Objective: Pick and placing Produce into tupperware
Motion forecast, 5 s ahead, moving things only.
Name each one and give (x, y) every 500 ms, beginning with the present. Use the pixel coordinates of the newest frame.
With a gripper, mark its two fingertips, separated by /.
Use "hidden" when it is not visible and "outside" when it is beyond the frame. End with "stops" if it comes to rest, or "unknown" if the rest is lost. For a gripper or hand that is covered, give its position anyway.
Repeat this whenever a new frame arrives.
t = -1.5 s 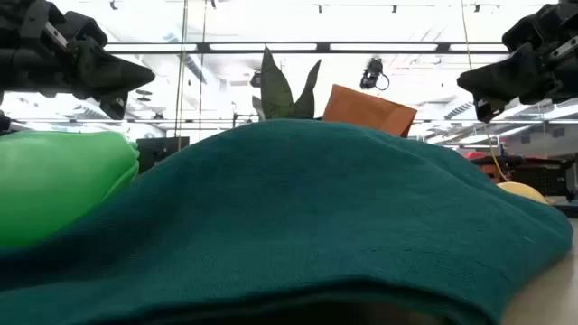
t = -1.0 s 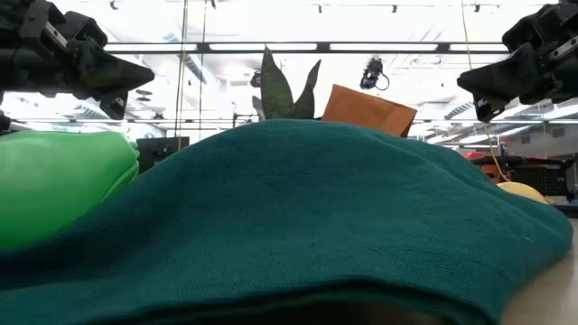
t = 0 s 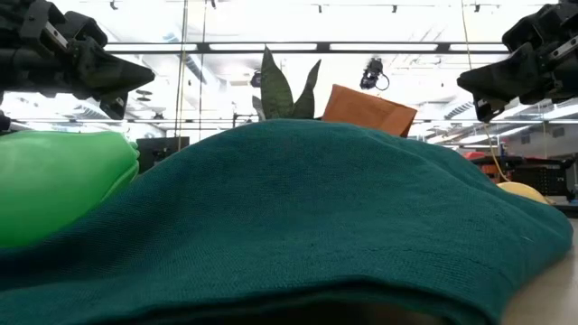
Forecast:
robot's left gripper: (153, 78)/(151, 75) (152, 78)/(151, 75) (152, 78)/(151, 75) (153, 78)/(151, 75) (152, 77)/(151, 75) (152, 78)/(151, 75) (153, 78)/(151, 75) (152, 77)/(151, 75) (152, 77)/(151, 75) (155, 80)/(154, 78) (159, 92)/(159, 91)

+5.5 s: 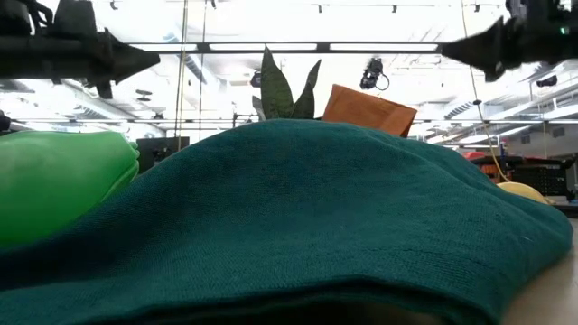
robot's left gripper: (159, 59)/(159, 58) (154, 45)/(154, 44) (144, 23)/(144, 21) outside (189, 19)/(190, 18) (200, 31)/(200, 31) (208, 43)/(209, 42) (208, 43)/(209, 41) (210, 54)/(210, 52) (209, 56)/(210, 55) (209, 59)/(210, 57)
robot's right gripper: (442, 53)/(442, 53) outside outside outside (454, 63)/(454, 63) (430, 97)/(430, 97) (423, 106)/(423, 106) (422, 144)/(433, 144) (429, 163)/(448, 159) (443, 184)/(467, 180) (434, 195)/(466, 192)

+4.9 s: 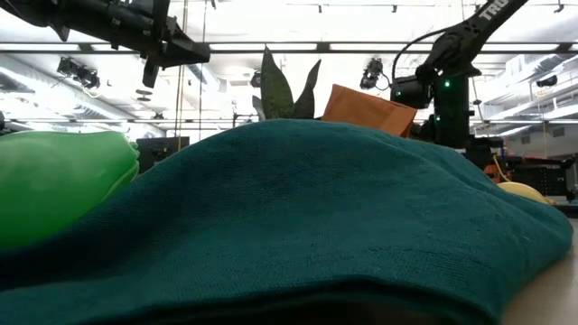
red tomato: hidden hidden hidden hidden hidden (430, 124) (420, 98) (412, 38) (418, 10) (413, 20) (383, 49)
robot's left gripper: (209, 59)/(210, 57) (209, 59)/(210, 57) (209, 59)/(209, 57) (209, 59)/(210, 57) (209, 60)/(209, 59) (209, 60)/(209, 59) (208, 60)/(209, 59) (208, 61)/(209, 59) (208, 63)/(209, 62) (208, 61)/(208, 59) (192, 2)/outside
robot's right gripper: (437, 193)/(467, 190) (436, 207)/(468, 202) (439, 212)/(467, 207) (442, 211)/(464, 207) (433, 191)/(454, 189) (419, 145)/(439, 151) (406, 97)/(423, 112) (389, 33)/(400, 62) outside/(416, 12) (393, 6)/(404, 52) (361, 44)/(375, 83)

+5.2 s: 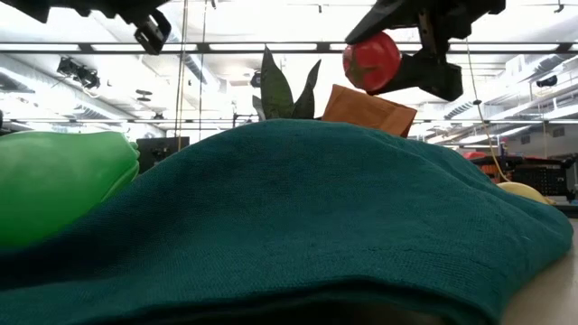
red tomato: (371, 60) (333, 79) (295, 97) (296, 125) hidden hidden hidden hidden hidden hidden hidden
robot's left gripper: outside (147, 8)/(144, 4) (145, 75)/(144, 74) (147, 82)/(146, 81) (146, 84)/(144, 82) stops
robot's right gripper: (351, 51)/(365, 88) (324, 69)/(341, 104) (274, 93)/(296, 122) (275, 132)/(300, 148) (289, 165)/(314, 175) (290, 193)/(317, 201) (292, 199)/(319, 206) (298, 202)/(325, 208) stops

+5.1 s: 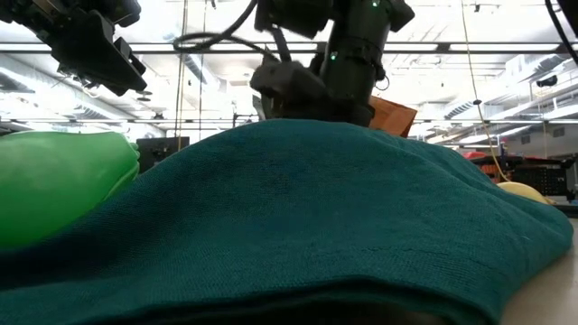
robot's right gripper: (294, 193)/(327, 203) (328, 110)/(355, 129) (427, 62)/(454, 78) (480, 125)/(516, 133) (497, 177)/(537, 181) (478, 194)/(516, 199) (484, 198)/(522, 201) (485, 203)/(524, 206) (476, 203)/(514, 206) (481, 203)/(516, 206) (485, 204)/(520, 207)

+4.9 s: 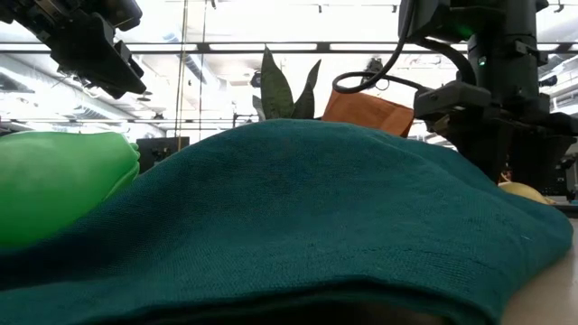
yellow lemon: (517, 203) (520, 202) (524, 201) (522, 169) (485, 100) (398, 75) hidden hidden hidden hidden hidden
robot's right gripper: (484, 203)/(519, 206) (501, 224)/(540, 228) (501, 222)/(527, 225) (506, 192)/(527, 193) (474, 122)/(494, 130) (374, 74)/(397, 96) (340, 147)/(359, 158) (352, 168)/(371, 176) (367, 173)/(387, 182) (364, 173)/(386, 182) (355, 107)/(375, 124)

